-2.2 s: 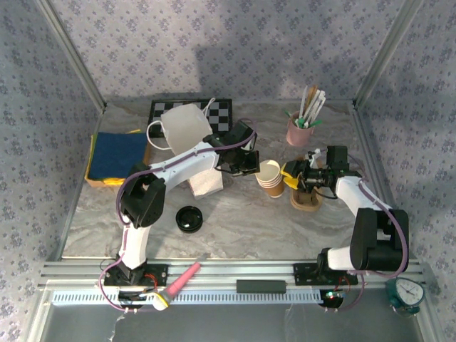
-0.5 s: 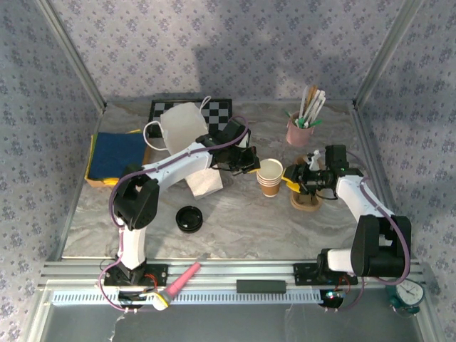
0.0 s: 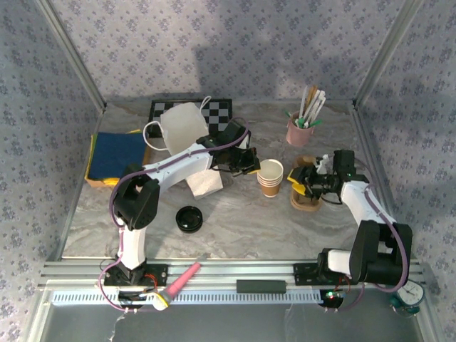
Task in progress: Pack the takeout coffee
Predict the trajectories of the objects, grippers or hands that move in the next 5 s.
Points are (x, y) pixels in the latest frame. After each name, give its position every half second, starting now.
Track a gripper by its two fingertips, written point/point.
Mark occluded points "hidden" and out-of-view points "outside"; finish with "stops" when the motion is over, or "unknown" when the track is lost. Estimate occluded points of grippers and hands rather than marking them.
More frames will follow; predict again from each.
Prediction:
brown paper cup: (271, 173) (271, 173) (271, 173) (272, 167) (274, 153) (263, 142) (250, 134) (244, 138) (241, 138) (243, 139) (256, 169)
stack of paper cups: (270, 180) (271, 180) (271, 179) (271, 179) (273, 181) (271, 180) (269, 173) (267, 147) (266, 141) stops
robot's left gripper: (258, 170)/(258, 169) (259, 170)/(259, 169) (260, 170)/(260, 170) (260, 170)/(260, 170) (263, 154)/(263, 154) (246, 134)/(246, 134) (234, 132)/(234, 132) (229, 139)/(229, 139) (226, 138)/(226, 138) (227, 138)/(227, 138) (243, 164)/(243, 164)
robot's right gripper: (287, 177)/(292, 185) (284, 176)/(287, 183) (282, 174)/(286, 181) (282, 178)/(286, 185) (283, 175)/(291, 181) (282, 180)/(288, 183) (282, 176)/(284, 176) (279, 147)/(280, 147) (277, 140)/(280, 141) (272, 135)/(282, 139) (281, 136)/(295, 141)

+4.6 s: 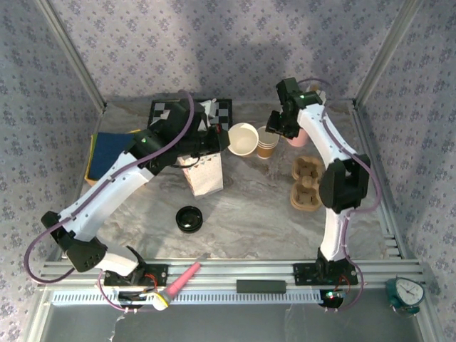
brown paper cup: (243, 140) (259, 177) (255, 202) stops
black cup lid: (189, 218) (189, 218) (189, 218) (189, 218) (189, 218) (189, 218) (189, 218) (191, 211) (202, 199) (232, 184) (260, 159)
robot's left gripper: (228, 140)/(228, 140) (245, 173)/(245, 173) (244, 197)/(244, 197) (239, 197)/(251, 196) (200, 196)/(209, 195) (169, 220)/(176, 217) (174, 223)/(180, 220) (177, 222)/(178, 222) (191, 206)/(191, 206) (218, 188)/(218, 188) (254, 162)/(254, 161)
robot's right gripper: (271, 132)/(282, 135) (284, 141)/(299, 147) (288, 169)/(306, 176) (283, 170)/(301, 176) (258, 179)/(277, 180) (245, 178)/(264, 176) (245, 177)/(265, 176) (246, 177)/(265, 176) (254, 175)/(273, 177) (263, 170)/(280, 174) (277, 151)/(289, 161)

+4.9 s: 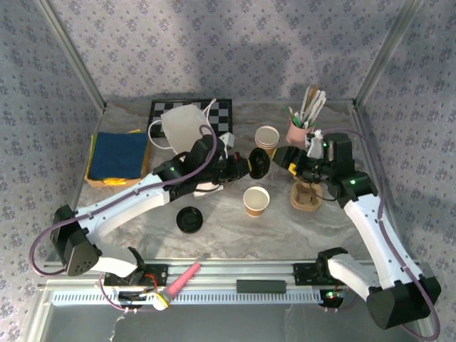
black cup lid: (259, 163) (263, 144) (265, 127) (259, 125) (260, 125) (261, 131) (263, 137) (262, 149) (255, 183) (257, 195) (257, 196)
robot's left gripper: (249, 167)/(249, 167) (264, 148)/(264, 148) (260, 135)/(260, 135) (256, 134)/(256, 134) (256, 134)/(257, 134) (257, 134)/(257, 134) (252, 138)/(256, 130) (213, 139)/(227, 124) (186, 144)/(206, 134) (178, 153)/(200, 144) (178, 153)/(200, 144)
robot's right gripper: (273, 156)/(286, 165) (287, 134)/(290, 146) (273, 123)/(274, 135) (261, 119)/(261, 131) (262, 117)/(261, 129) (262, 118)/(260, 128) (265, 119)/(265, 129) (259, 143)/(270, 149) (246, 184)/(263, 180) (250, 195)/(266, 187) (249, 195)/(265, 190)

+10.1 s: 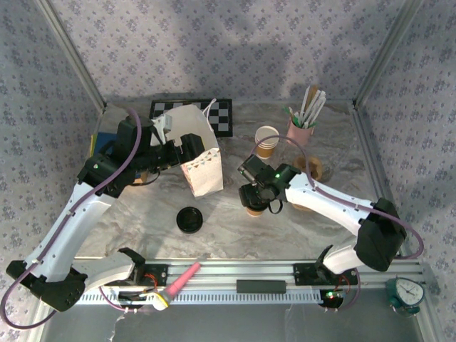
robot's left gripper: (181, 155)/(203, 146) (182, 155)/(203, 146) (198, 162)/(221, 156) (229, 186)/(248, 187) (234, 197)/(248, 198) (239, 196)/(250, 197) (240, 195)/(250, 196) (240, 195)/(249, 196) (241, 196)/(249, 196) stops
robot's right gripper: (247, 197)/(266, 192) (246, 197)/(267, 192) (251, 188)/(275, 184) (272, 193)/(288, 196) (269, 198)/(281, 203) (266, 197)/(276, 201) (264, 198)/(273, 202) stops

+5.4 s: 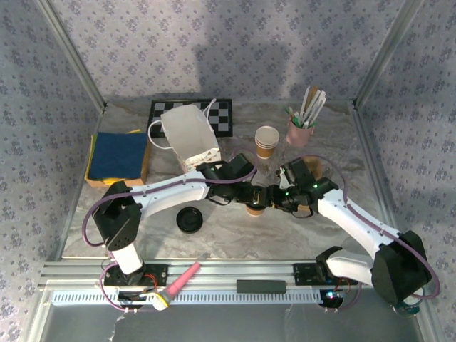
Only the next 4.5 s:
robot's left gripper: (243, 197)/(249, 198) (243, 197)/(249, 198) (242, 197)/(248, 198) (240, 192)/(247, 193) stops
robot's right gripper: (260, 202)/(272, 205) (260, 203)/(270, 205) (262, 200)/(273, 203) (265, 193)/(276, 196) (261, 193)/(272, 196) (258, 195)/(267, 197) (260, 196)/(266, 198) (260, 195)/(267, 197) (260, 195)/(266, 197) (260, 191)/(271, 194)

